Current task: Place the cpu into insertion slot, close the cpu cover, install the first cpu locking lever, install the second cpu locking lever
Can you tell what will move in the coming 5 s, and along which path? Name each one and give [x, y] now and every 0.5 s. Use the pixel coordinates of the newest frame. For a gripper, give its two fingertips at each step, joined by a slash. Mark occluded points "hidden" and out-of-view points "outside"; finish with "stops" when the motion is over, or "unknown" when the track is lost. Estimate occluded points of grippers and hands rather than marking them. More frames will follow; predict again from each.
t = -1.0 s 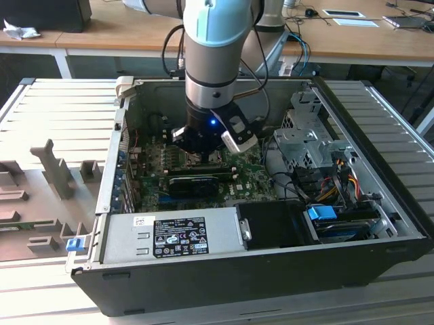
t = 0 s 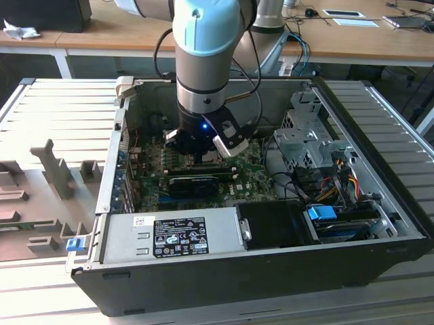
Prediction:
gripper: [199, 168]/[199, 168] [197, 169]/[197, 169] [194, 169]/[194, 169] [192, 169]/[191, 170] [191, 170]/[190, 170] [189, 170]/[189, 170] [189, 171]/[189, 171] stops

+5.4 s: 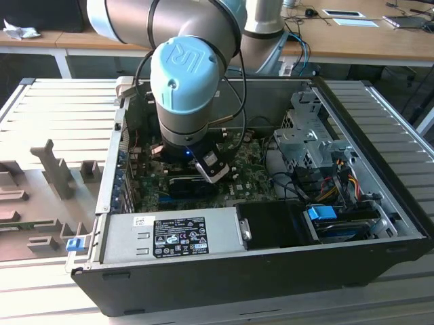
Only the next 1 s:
gripper: [185, 171]/[185, 171] [185, 167]/[185, 167] [185, 162]/[184, 162]

